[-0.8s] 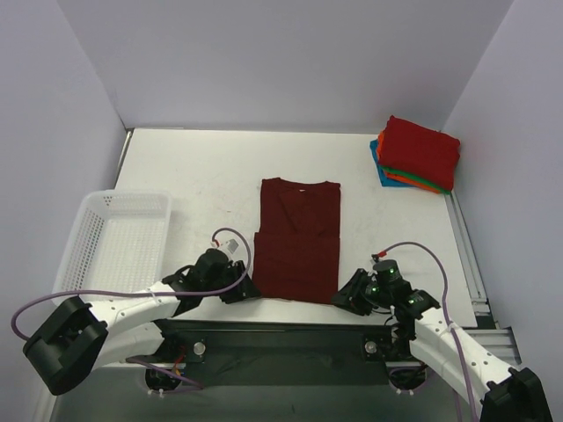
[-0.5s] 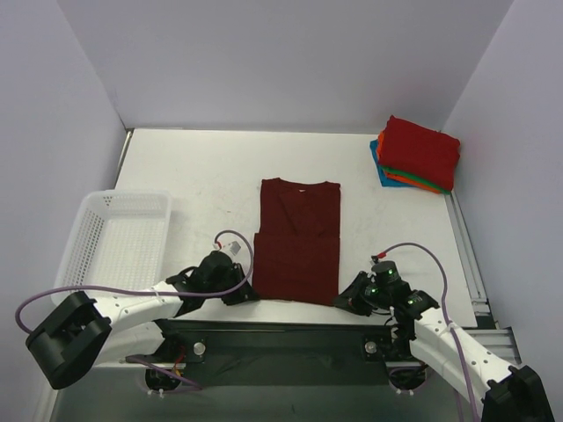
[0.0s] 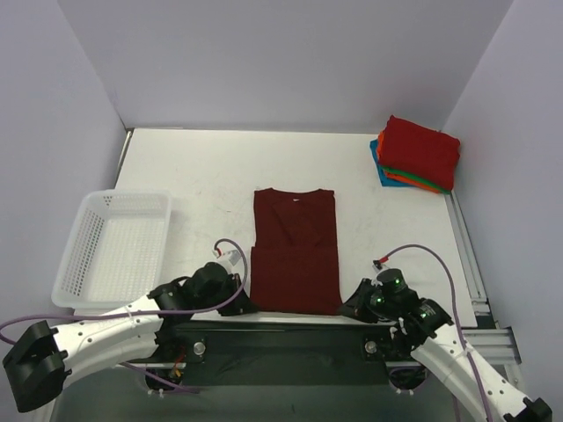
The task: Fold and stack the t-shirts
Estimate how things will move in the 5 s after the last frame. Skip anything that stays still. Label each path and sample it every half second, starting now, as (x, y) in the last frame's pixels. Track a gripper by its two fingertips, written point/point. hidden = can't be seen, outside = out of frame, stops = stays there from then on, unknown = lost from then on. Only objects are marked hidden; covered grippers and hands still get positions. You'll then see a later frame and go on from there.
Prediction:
dark maroon t-shirt: (295, 251) (294, 253) (293, 238) (293, 223) (292, 211) stops
robot's left gripper: (255, 309)/(255, 309) (258, 295)/(258, 295) (258, 243)/(258, 243) (260, 193)/(260, 193) (250, 182)/(258, 173) (269, 174)/(269, 174) (260, 191)/(260, 191) (255, 180)/(255, 180) (302, 203)/(302, 203) (308, 226)/(308, 226) (308, 225)/(308, 225)
robot's right gripper: (338, 311)/(340, 312) (346, 296)/(349, 297) (338, 240)/(341, 241) (324, 184)/(327, 186) (321, 170)/(333, 181) (307, 167)/(316, 174) (310, 175)/(314, 183) (329, 170)/(334, 182) (334, 181)/(345, 193) (320, 203)/(337, 211) (319, 206)/(329, 209)

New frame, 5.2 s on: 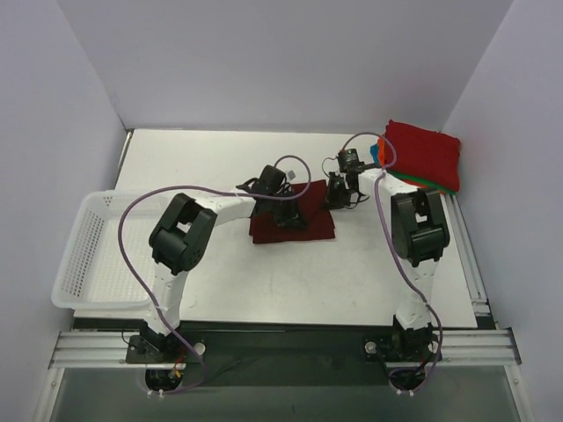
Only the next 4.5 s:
dark maroon t-shirt: (292, 211) (320, 203) (353, 179) (378, 157) (389, 137) (406, 130) (428, 138) (436, 156) (435, 161) (435, 161)
robot's left gripper: (306, 225)/(306, 225) (273, 225)/(273, 225) (244, 245)/(244, 245) (242, 251)/(242, 251) (243, 253)/(243, 253) (244, 255)/(244, 255) (244, 258)/(244, 258) (245, 260)/(245, 260) (243, 256)/(243, 256) (231, 243)/(231, 243)
robot's right gripper: (323, 207)/(326, 208) (347, 194)/(351, 193) (378, 146)/(381, 145) (390, 125)/(393, 123) (394, 109)/(397, 107) (410, 87)/(414, 85) (446, 110)/(450, 109) (437, 133)/(469, 129) (392, 131)/(430, 132) (357, 208)/(394, 213)

